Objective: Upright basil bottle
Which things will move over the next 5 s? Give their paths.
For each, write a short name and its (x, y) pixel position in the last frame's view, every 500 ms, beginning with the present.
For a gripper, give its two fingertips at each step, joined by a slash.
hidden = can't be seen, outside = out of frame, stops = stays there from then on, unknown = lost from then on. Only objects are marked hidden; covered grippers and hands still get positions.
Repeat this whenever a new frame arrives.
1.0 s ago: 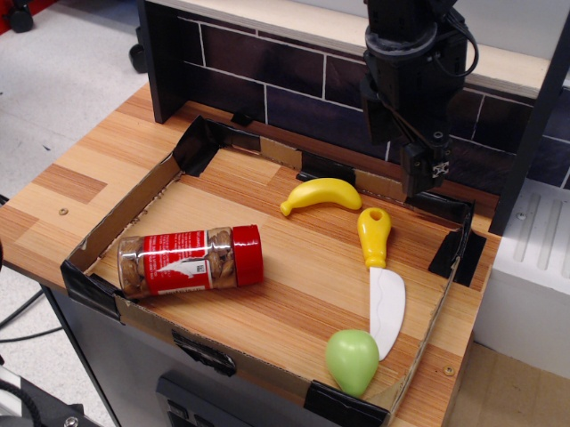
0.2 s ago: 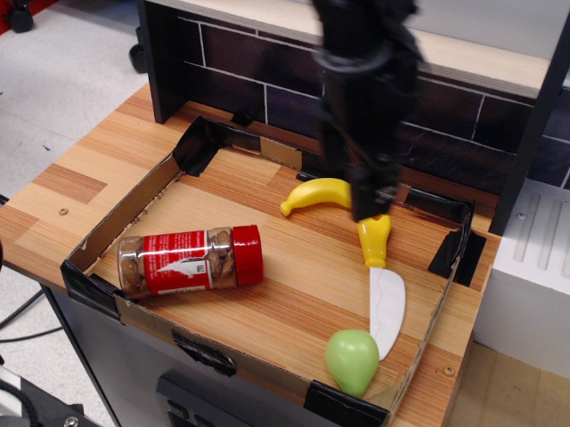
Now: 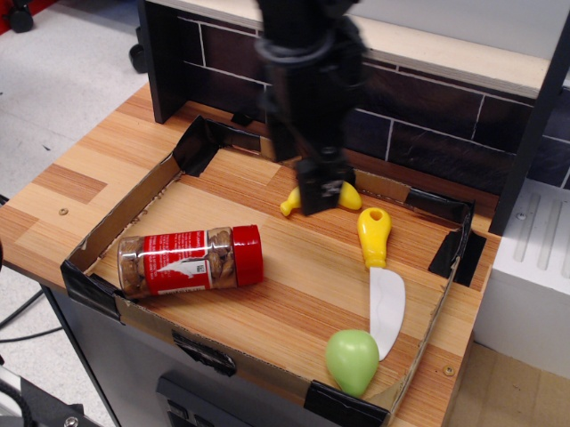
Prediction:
red-capped basil bottle: (191, 261) (191, 261) (191, 261) (191, 261) (191, 262) (193, 262) (190, 266) (215, 247) (261, 230) (289, 209) (268, 211)
black robot gripper: (319, 210)/(285, 158) (276, 228)/(247, 172) (258, 247)/(235, 189) (263, 270)/(242, 214) (273, 289)/(254, 236) (279, 291)/(261, 241) (280, 290)/(263, 241) (298, 249)/(274, 205) (326, 215)/(298, 173) (311, 189)/(284, 153) (291, 196)/(265, 157)

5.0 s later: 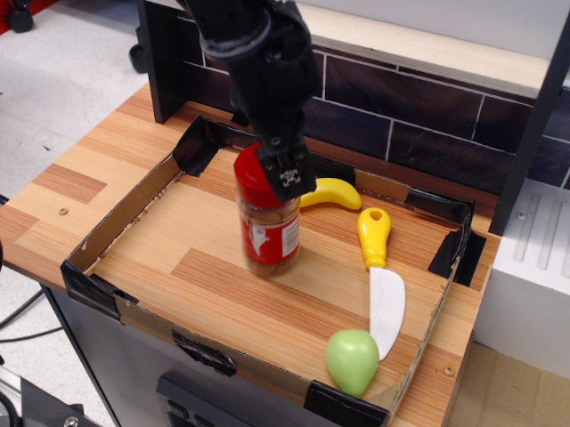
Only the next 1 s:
black robot gripper: (291, 196)/(265, 157) (292, 158)/(262, 117) (292, 120)/(258, 76)

